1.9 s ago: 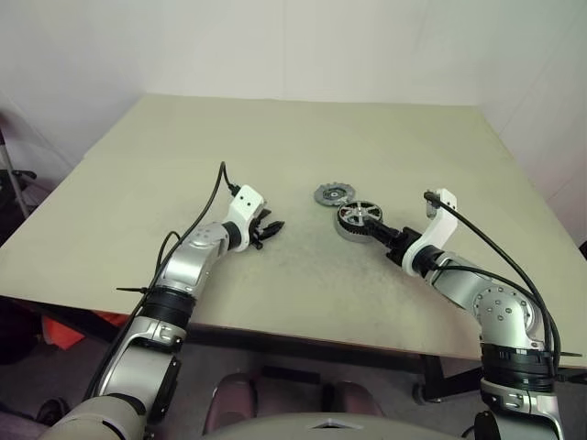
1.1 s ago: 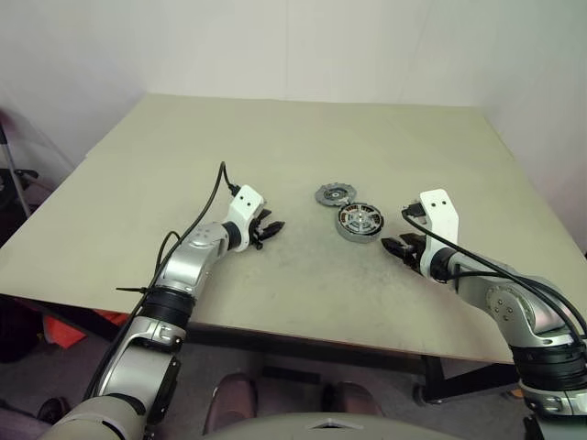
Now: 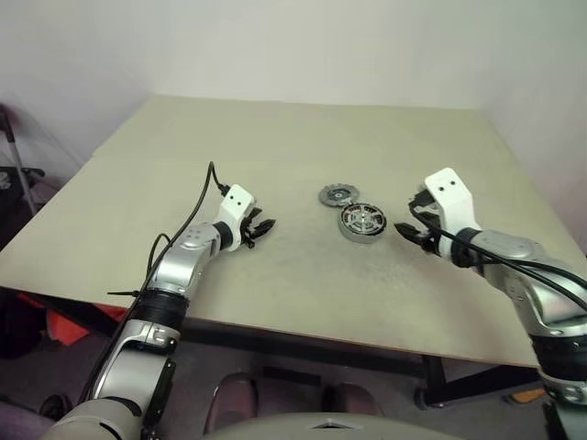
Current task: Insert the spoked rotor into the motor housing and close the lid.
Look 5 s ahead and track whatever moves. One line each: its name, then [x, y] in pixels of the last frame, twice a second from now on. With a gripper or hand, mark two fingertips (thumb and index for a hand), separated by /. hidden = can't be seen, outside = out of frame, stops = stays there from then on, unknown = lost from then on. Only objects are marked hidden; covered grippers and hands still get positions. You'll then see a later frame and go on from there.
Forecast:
right gripper: [393, 224]/[413, 213] [388, 205]/[406, 194] [385, 198]/[402, 186] [384, 198]/[399, 186] [382, 199]/[397, 186] [374, 205]/[389, 193] [366, 212]/[381, 201] [366, 208]/[380, 198] [373, 221]/[383, 208] [384, 225]/[386, 208] [373, 226]/[376, 208]

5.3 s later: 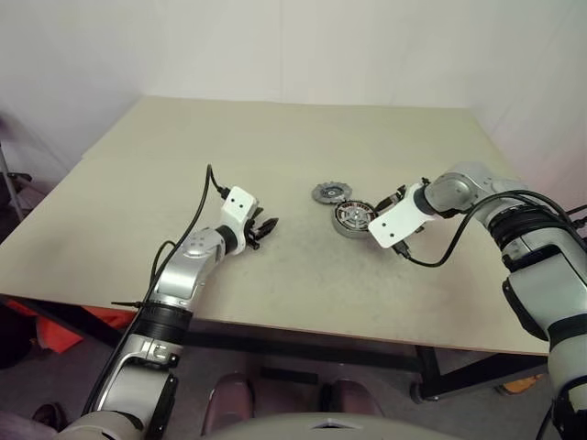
spoked metal rotor: [355, 215] [354, 214] [357, 210] [356, 210] [345, 218] [337, 226] [334, 229] [332, 230] [331, 229] [330, 230] [326, 230]
round gray motor housing: [354, 219] [353, 218] [356, 215] [355, 215] [344, 223] [337, 230] [334, 233] [332, 234] [331, 234] [330, 234] [325, 234]
round gray lid: [331, 192] [333, 191] [357, 189] [378, 195] [384, 216] [384, 237] [380, 241] [378, 243] [377, 243] [376, 244] [371, 243]
left gripper: [279, 218]/[264, 208] [277, 219]/[262, 209] [276, 219]/[261, 209] [275, 220]/[260, 210] [275, 221]/[260, 211] [274, 222]/[259, 213] [274, 220]/[258, 211] [276, 220]/[262, 209] [287, 222]/[273, 211] stops
right gripper: [370, 226]/[374, 210] [367, 226]/[372, 211] [363, 223]/[367, 207] [355, 224]/[359, 204] [337, 233]/[344, 212] [322, 232]/[330, 217] [312, 218]/[320, 209] [327, 200]/[333, 195] [394, 223]/[399, 219] [380, 249]/[378, 243] [375, 248]/[372, 239]

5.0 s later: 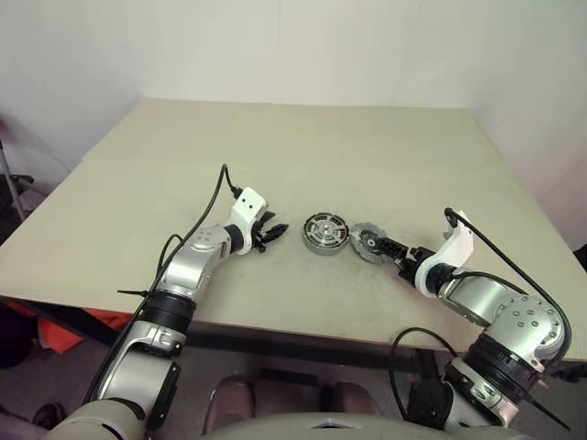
round gray lid: [371, 243] [363, 233] [357, 222] [350, 211] [343, 208] [348, 205] [354, 202] [365, 206] [368, 216] [371, 225] [370, 225]
right gripper: [375, 248]/[372, 239] [360, 237]/[357, 227] [354, 220]/[353, 212] [349, 202]/[348, 196] [346, 195]/[349, 190] [341, 194]/[354, 189] [337, 193]/[360, 188] [348, 200]/[370, 193] [377, 219]/[385, 204] [406, 238]/[400, 215] [391, 241]/[385, 218]
human hand: outside outside outside outside outside outside [359, 182]/[349, 186] [403, 187]/[394, 191] [494, 200]/[486, 203] [585, 213]/[578, 214] [584, 212]/[577, 214]

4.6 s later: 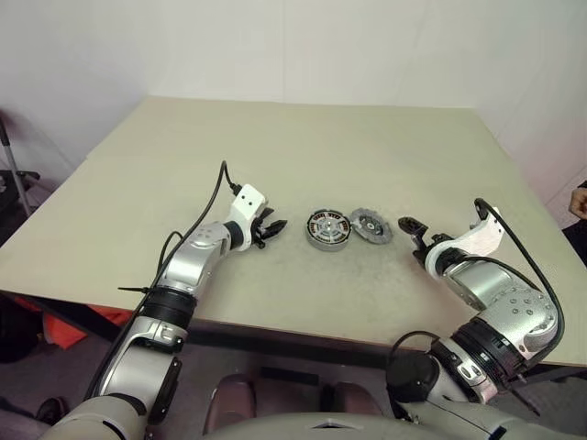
round gray lid: [371, 225] [370, 225] [370, 225] [358, 217] [346, 207] [338, 209] [330, 234] stops
left gripper: [287, 220]/[274, 209] [285, 222]/[272, 211] [283, 224]/[271, 214] [282, 223]/[270, 213] [281, 223]/[268, 212] [279, 220]/[265, 210] stops
right gripper: [405, 243]/[399, 219] [388, 240]/[382, 217] [370, 237]/[364, 215] [354, 222]/[349, 202] [339, 206]/[337, 189] [324, 198]/[323, 186] [309, 195]/[313, 185] [319, 200]/[348, 183] [305, 230]/[331, 207] [311, 235]/[336, 214] [314, 236]/[338, 217]
human hand: [583, 214]/[575, 215] [585, 212]/[578, 213] [585, 209]/[581, 211] [585, 212]/[579, 213] [585, 217]/[580, 216] [585, 231]/[581, 232] [585, 216]/[581, 217] stops

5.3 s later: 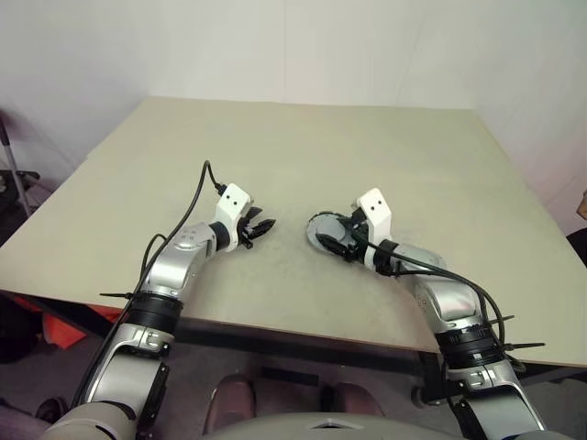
left gripper: [276, 220]/[262, 209] [275, 221]/[262, 210] [275, 221]/[262, 210] [275, 221]/[261, 210] [274, 221]/[261, 210] [274, 222]/[261, 212] [290, 212]/[283, 207] [308, 213]/[302, 211] [316, 228]/[309, 225] [320, 227]/[314, 225] [319, 227]/[314, 225]
human hand: [585, 216]/[581, 217] [585, 217]/[581, 218] [585, 217]/[583, 218] [585, 217]/[583, 218] [585, 220]/[580, 221] [585, 222]/[582, 223] [585, 222]/[581, 223] [585, 222]/[581, 223] [585, 224]/[581, 225] [582, 229]/[573, 233] outside

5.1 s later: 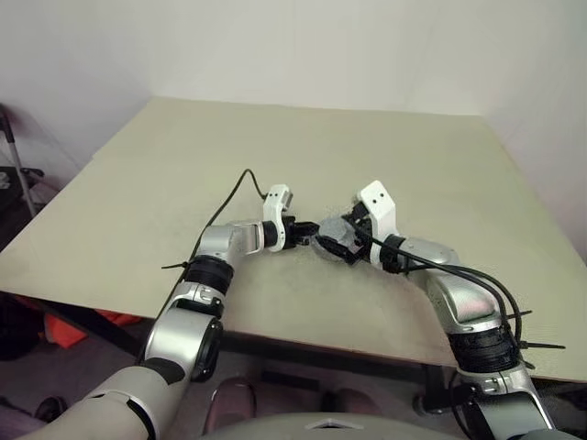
round gray motor housing: [337, 240] [340, 243] [341, 243] [337, 242] [330, 239] [328, 235] [327, 230] [320, 206] [313, 178] [308, 177] [304, 178]
round gray lid: [338, 236] [341, 237] [342, 237] [338, 236] [331, 233] [329, 229] [327, 224] [321, 200] [313, 171] [308, 170] [304, 171]
left gripper: [319, 227]/[314, 225] [324, 232]/[318, 232] [327, 232]/[319, 232] [323, 231]/[316, 230] [316, 229]/[310, 228] [312, 226]/[307, 226] [309, 221]/[304, 223] [293, 191]/[287, 203] [280, 167]/[274, 187] [293, 168]/[290, 193] [306, 163]/[303, 193]
right gripper: [315, 236]/[341, 216] [321, 227]/[349, 210] [352, 223]/[351, 217] [348, 244]/[342, 233] [337, 244]/[328, 225] [330, 239]/[322, 220] [331, 234]/[326, 217] [325, 211]/[322, 191] [317, 184]/[316, 162] [314, 183]/[311, 161] [311, 185]/[307, 162]

